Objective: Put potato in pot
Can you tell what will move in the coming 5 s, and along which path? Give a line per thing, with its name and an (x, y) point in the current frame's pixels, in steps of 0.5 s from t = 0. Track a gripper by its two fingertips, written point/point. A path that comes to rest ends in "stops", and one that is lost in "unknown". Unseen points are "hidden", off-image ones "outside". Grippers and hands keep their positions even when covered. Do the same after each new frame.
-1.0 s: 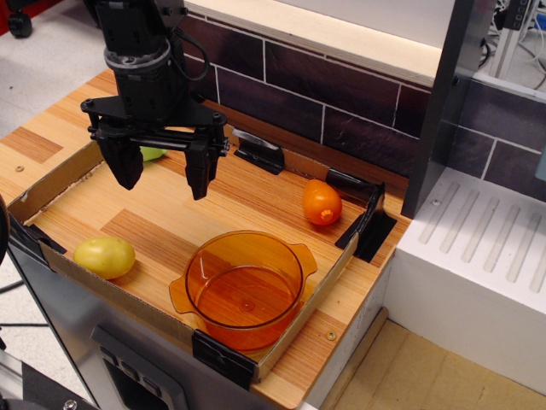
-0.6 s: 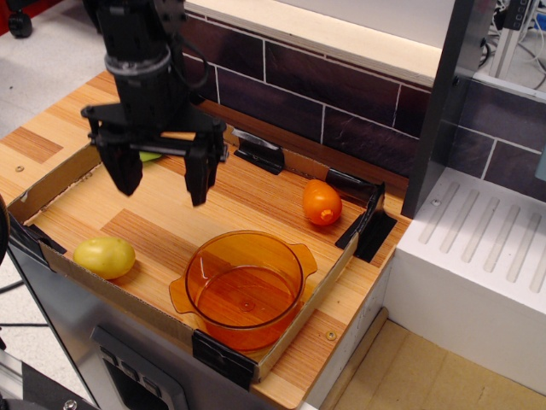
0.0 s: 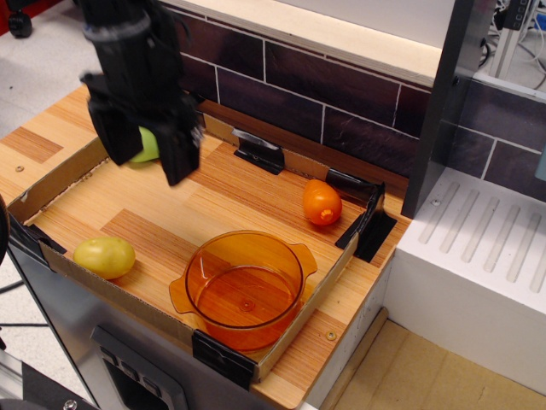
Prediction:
yellow potato: (104, 257) (104, 257) (104, 257) (104, 257) (104, 257) (106, 250) (110, 239) (127, 222) (201, 180) (248, 243) (269, 283)
black robot gripper: (120, 163)/(175, 184) (103, 143)/(140, 170) (114, 169)/(137, 203) (122, 202)/(134, 237) (112, 226)/(117, 261) (108, 238)/(115, 272) (110, 233)/(123, 264) (124, 219)/(145, 250) (188, 170)/(224, 208) (232, 230)/(267, 271) (225, 246)/(265, 292)

